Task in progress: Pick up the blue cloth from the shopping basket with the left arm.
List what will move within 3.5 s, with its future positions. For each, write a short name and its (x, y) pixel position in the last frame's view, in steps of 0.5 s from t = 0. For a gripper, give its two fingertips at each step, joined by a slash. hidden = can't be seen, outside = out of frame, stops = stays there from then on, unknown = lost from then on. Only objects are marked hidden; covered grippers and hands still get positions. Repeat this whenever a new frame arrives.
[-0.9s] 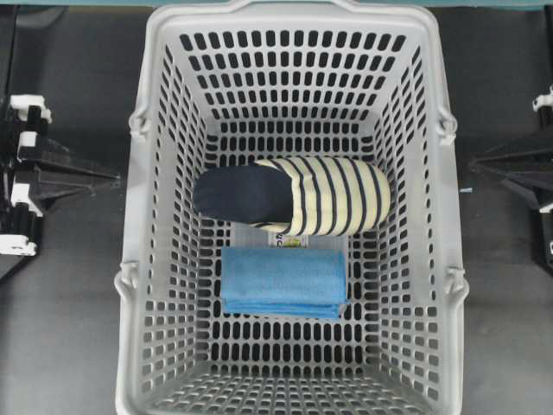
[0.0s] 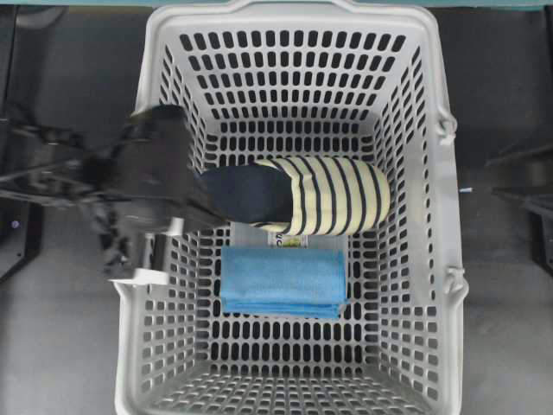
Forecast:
blue cloth: (283, 282) (283, 282) (283, 282) (283, 284) (282, 286) (286, 284) (292, 281) (296, 279)
left gripper: (223, 216)/(223, 224) (251, 230)/(250, 262) (278, 243)/(276, 299) (277, 250)/(276, 294) (277, 257)/(275, 288) (281, 255)/(279, 278) (286, 251)/(285, 267) (289, 249)/(289, 261)
right gripper: (486, 162)/(490, 190) (485, 154)/(492, 198) (485, 146)/(494, 205) (486, 144)/(496, 203) stops

